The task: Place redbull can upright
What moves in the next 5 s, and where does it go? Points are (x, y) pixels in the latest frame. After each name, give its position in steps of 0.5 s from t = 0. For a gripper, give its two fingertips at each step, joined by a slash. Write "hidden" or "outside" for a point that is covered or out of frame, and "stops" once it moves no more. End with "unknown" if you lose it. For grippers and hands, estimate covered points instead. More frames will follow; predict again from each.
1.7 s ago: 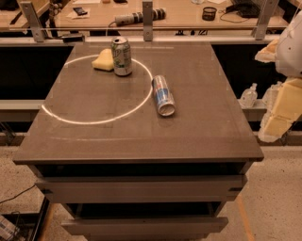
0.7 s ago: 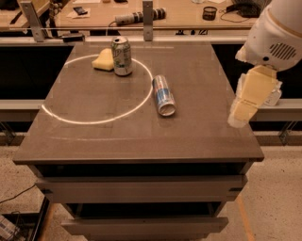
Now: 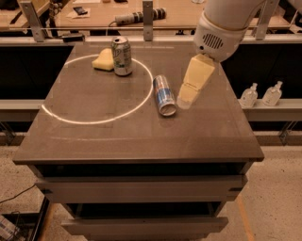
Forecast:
robot gripper with yellow fingers: (182, 106)/(208, 53) (167, 96)/(210, 56) (151, 86)/(212, 59) (144, 78)/(209, 60) (135, 77)/(200, 64) (134, 83)/(197, 73) (133, 89)/(194, 82) (136, 96)/(190, 89) (145, 101)/(179, 97) (151, 99)/(175, 94) (152, 96)/(173, 89)

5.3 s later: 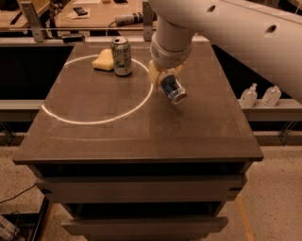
blue and silver Red Bull can: (170, 83) (169, 74) (160, 70) (166, 53) (165, 47) (159, 47) (159, 50) (158, 55) (161, 63) (165, 73) (166, 83)
robot gripper with yellow fingers: (155, 87)/(173, 79) (154, 79)/(167, 67) (146, 73)/(154, 60) (152, 53)/(158, 43) (153, 50)/(159, 36) (148, 54)/(153, 35) (149, 58)/(154, 37) (147, 61)/(152, 42) (150, 65)/(156, 48) (153, 75)/(162, 60) (154, 84)/(162, 69)

